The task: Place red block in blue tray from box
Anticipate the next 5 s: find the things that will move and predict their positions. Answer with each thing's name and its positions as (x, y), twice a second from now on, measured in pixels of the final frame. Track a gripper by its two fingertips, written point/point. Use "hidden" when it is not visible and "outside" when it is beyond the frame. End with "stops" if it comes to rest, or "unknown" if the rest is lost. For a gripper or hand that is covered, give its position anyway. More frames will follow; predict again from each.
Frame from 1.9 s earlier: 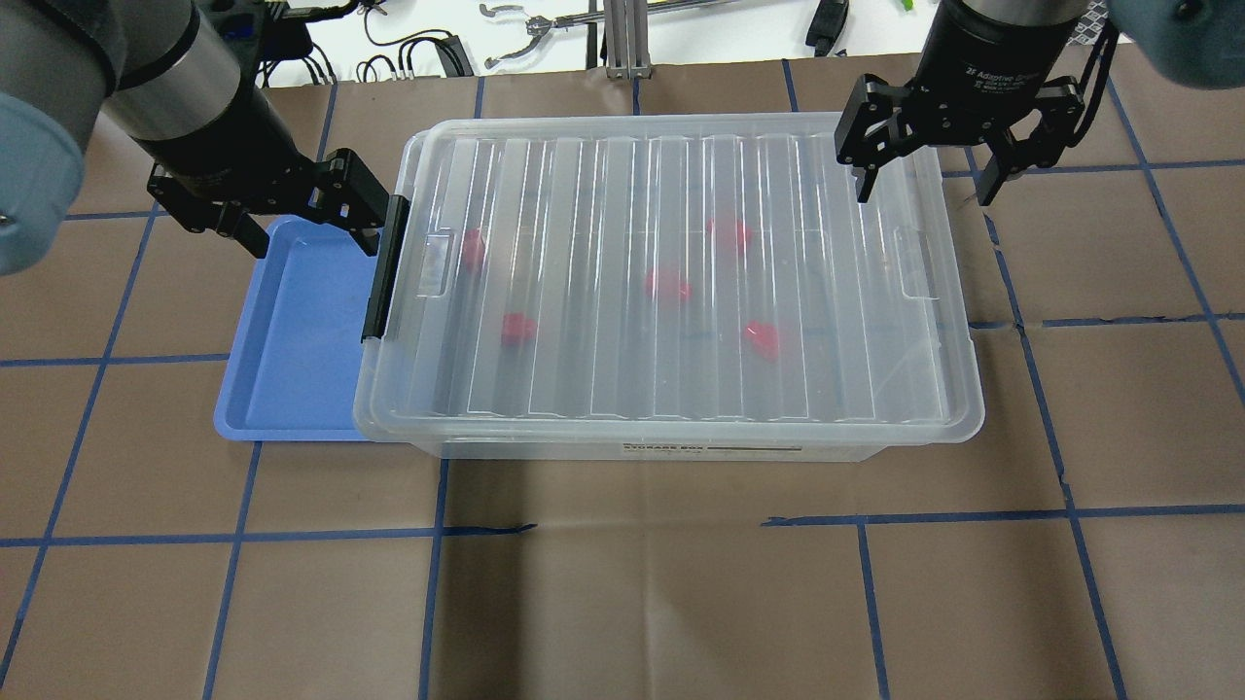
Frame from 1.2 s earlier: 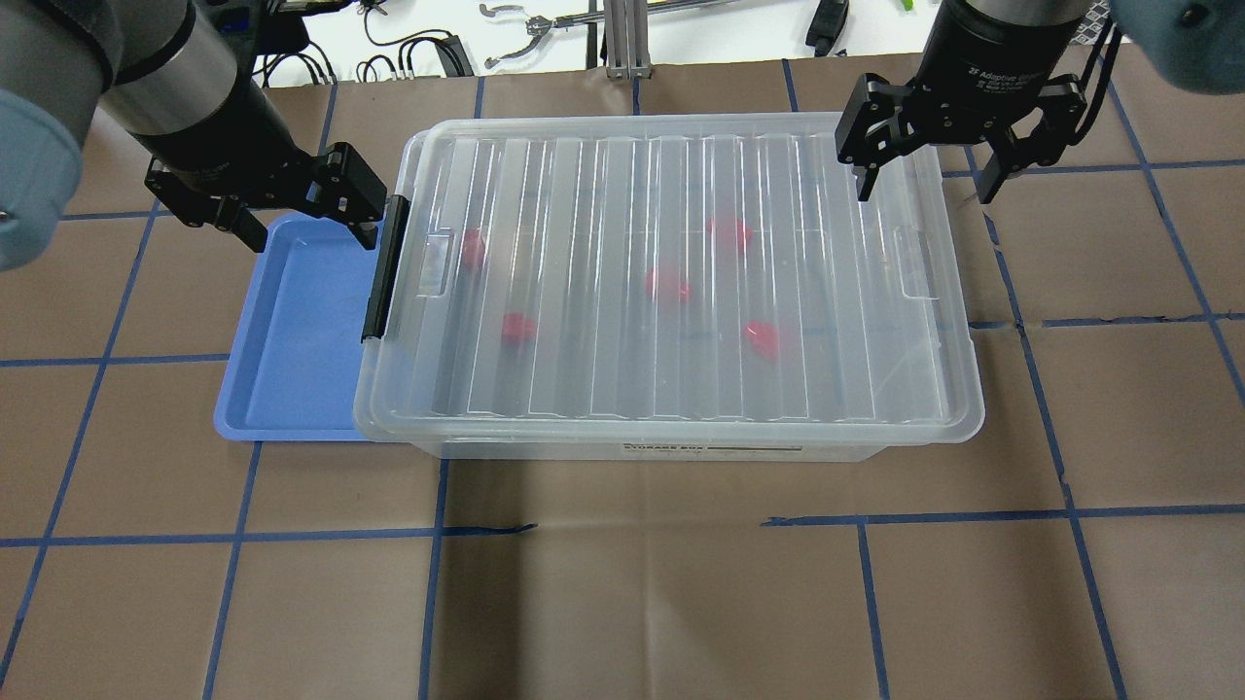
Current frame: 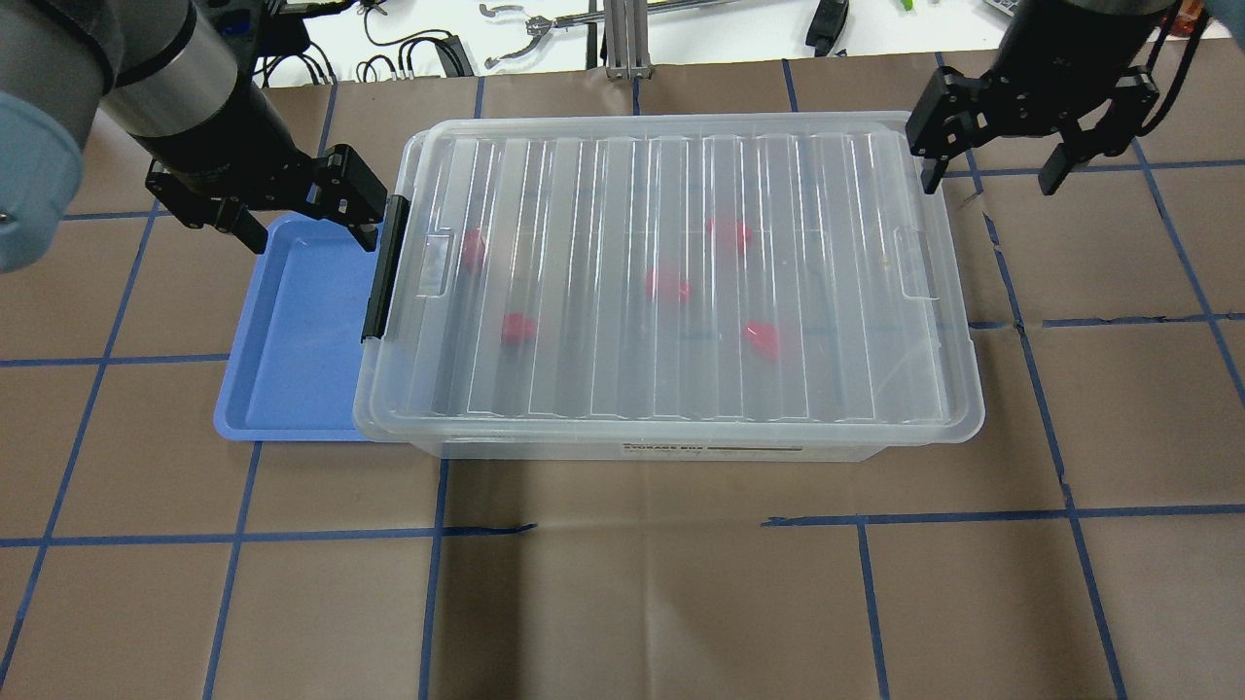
clear plastic box lid: (669, 274) (669, 274) (669, 274) (669, 274) (669, 274) (697, 273) (726, 272) (767, 272) (808, 273) (844, 274) (876, 274)
robot's left gripper: (269, 244)/(370, 241) (270, 243)/(371, 240) (271, 243)/(372, 239) (271, 243)/(372, 239) (272, 244)/(372, 240) (271, 244)/(372, 241) (279, 246)/(376, 252) (289, 242)/(371, 276) (307, 237)/(359, 300) (324, 224)/(340, 303) (371, 208)/(360, 285)
robot's right gripper: (927, 187)/(1036, 189) (994, 221)/(1093, 226) (969, 256)/(1061, 263) (949, 283)/(1036, 290) (940, 300)/(1025, 306) (947, 293)/(1030, 293) (985, 290)/(1070, 287) (1035, 293)/(1120, 291) (1072, 298)/(1160, 294) (1113, 298)/(1203, 292) (1148, 296)/(1241, 290)

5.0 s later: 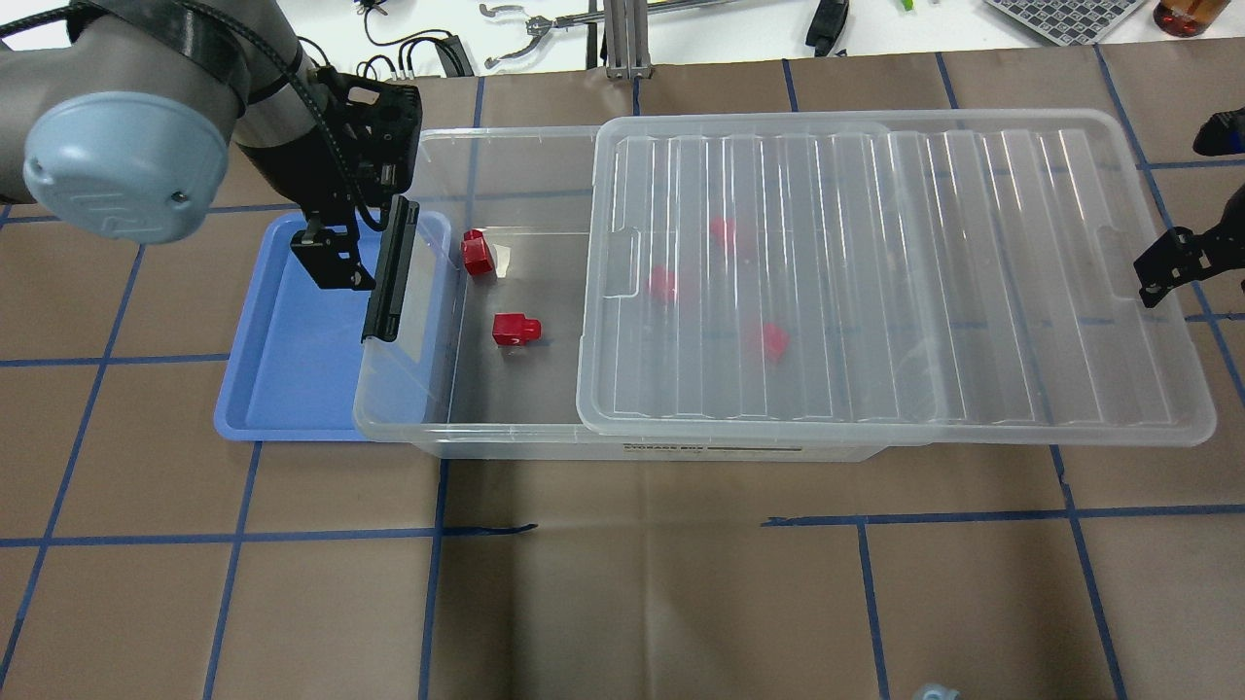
red block: (516, 329) (516, 329) (516, 329) (518, 329) (518, 323) (507, 303) (468, 282) (389, 277) (310, 272) (294, 283) (319, 302)
robot's left gripper: (376, 208)/(364, 284) (451, 224)/(434, 293) (495, 269)/(481, 331) (509, 303)/(496, 360) (517, 316)/(512, 342) (505, 300)/(501, 323) (473, 269)/(469, 294) (363, 239)/(360, 266) (280, 253)/(275, 278) (291, 277)/(285, 300) (321, 300)/(314, 321)
robot's right gripper: (1150, 297)/(1243, 291) (1169, 292)/outside (1173, 244)/outside (1082, 179)/(1200, 182) (943, 174)/(1059, 181) (893, 180)/(1006, 189) (887, 183)/(1000, 191) (887, 183)/(1000, 190) (941, 184)/(1054, 181) (1092, 181)/(1203, 173) (1207, 205)/outside

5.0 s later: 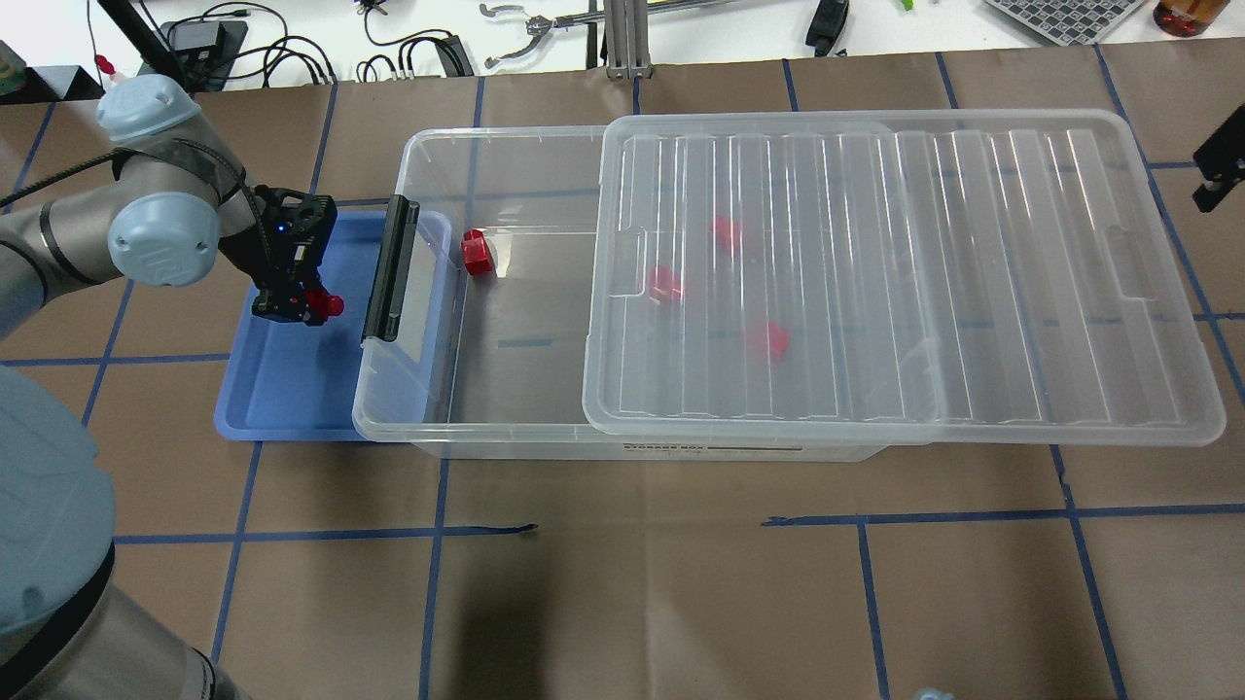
clear plastic box lid: (887, 274) (887, 274) (887, 274) (865, 275) (843, 276) (807, 274) (770, 272) (738, 273) (698, 275) (685, 276) (677, 275)
robot's left gripper: (322, 301)/(315, 322) (323, 280)/(308, 328) (306, 250)/(291, 309) (278, 248)/(272, 314) (261, 257)/(278, 315) (308, 255)/(373, 295) (303, 234)/(401, 234) (294, 222)/(395, 212) stops
robot's right gripper: (1211, 210)/outside (1198, 271)/outside (1184, 295)/outside (1167, 308)/outside (1140, 315)/(1231, 319) (1106, 322)/(1195, 324) (1070, 326)/(1159, 327) (1024, 325)/(1112, 330) (990, 329)/(1077, 336) (975, 331)/(1059, 340) (980, 312)/(1066, 320)

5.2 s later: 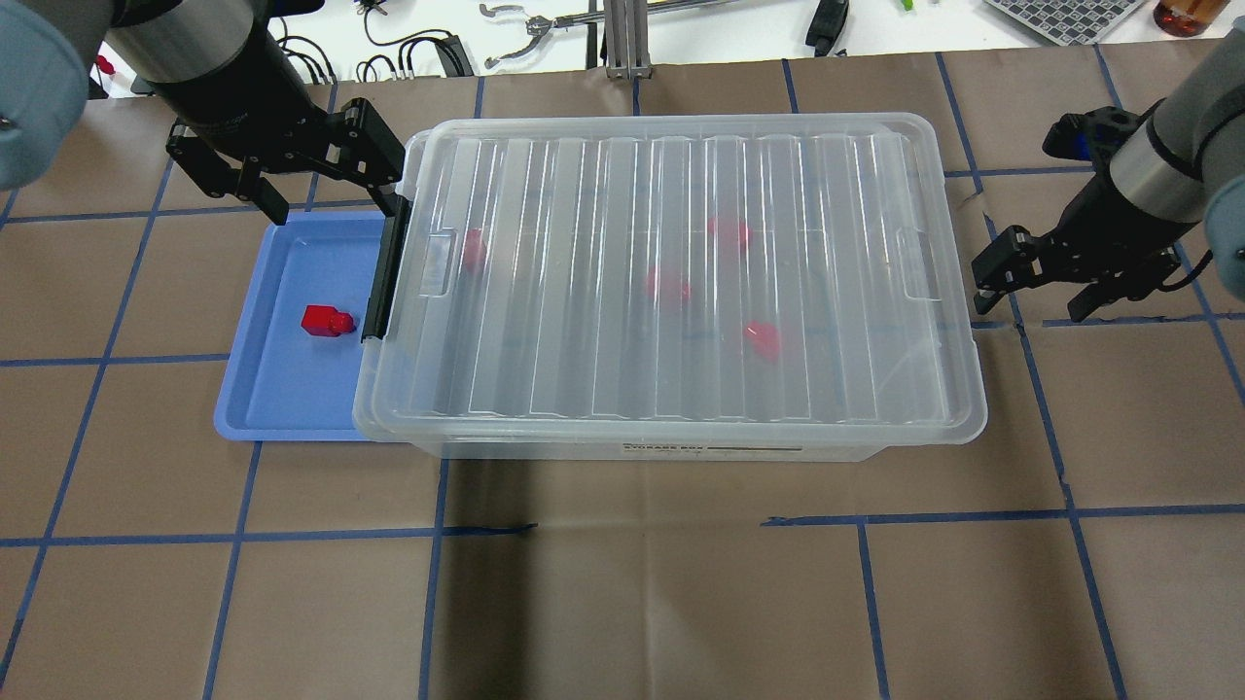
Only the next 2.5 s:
robot's left gripper: (288, 215)/(388, 207) (285, 213)/(386, 205) (283, 213)/(384, 205) (281, 209)/(383, 201) (274, 193)/(377, 187) (273, 191)/(375, 185)
robot's right gripper: (977, 285)/(1066, 290) (946, 205)/(1049, 211) (866, 175)/(978, 181) (866, 181)/(980, 183) (875, 195)/(990, 199) (878, 197)/(993, 201)

